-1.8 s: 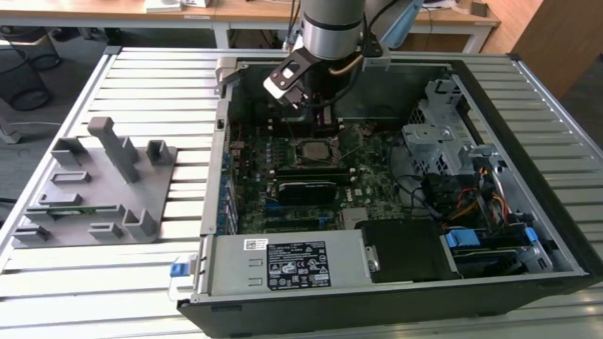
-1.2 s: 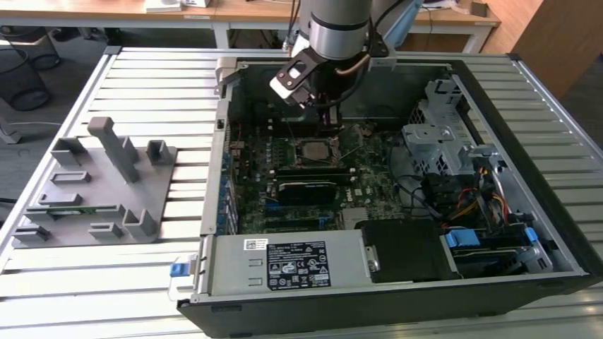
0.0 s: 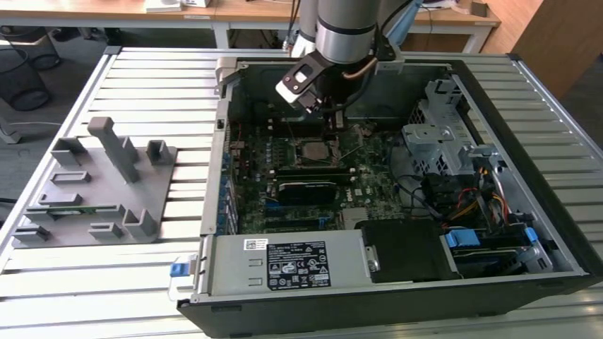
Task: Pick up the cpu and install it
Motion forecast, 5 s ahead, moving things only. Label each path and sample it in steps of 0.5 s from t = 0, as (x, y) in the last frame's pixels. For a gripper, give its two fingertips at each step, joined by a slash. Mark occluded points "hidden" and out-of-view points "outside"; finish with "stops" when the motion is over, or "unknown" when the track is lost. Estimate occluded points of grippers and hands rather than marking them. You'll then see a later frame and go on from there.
gripper: (327, 144)/(327, 143) (327, 143)/(327, 142) (327, 140)/(327, 140) (328, 140)/(328, 140) (333, 140)/(333, 140) (338, 140)/(338, 140) (340, 139)/(340, 139) (341, 137)/(341, 136) (345, 136)/(345, 136) (349, 136)/(349, 136) (350, 134)/(350, 133)

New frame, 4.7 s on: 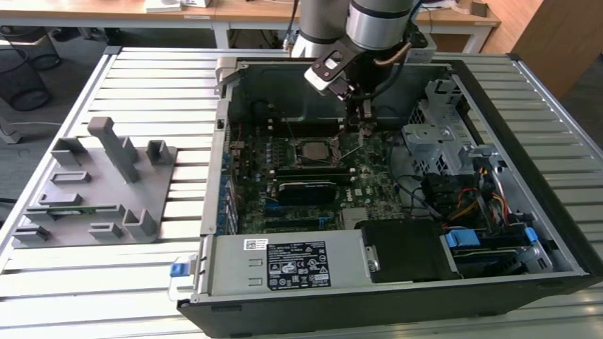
gripper: (349, 135)/(349, 135) (350, 133)/(350, 133) (356, 133)/(356, 132) (361, 133)/(361, 132) (364, 133)/(364, 133) (367, 133)/(367, 133) (368, 134)/(368, 134) (369, 135)/(369, 135) stops

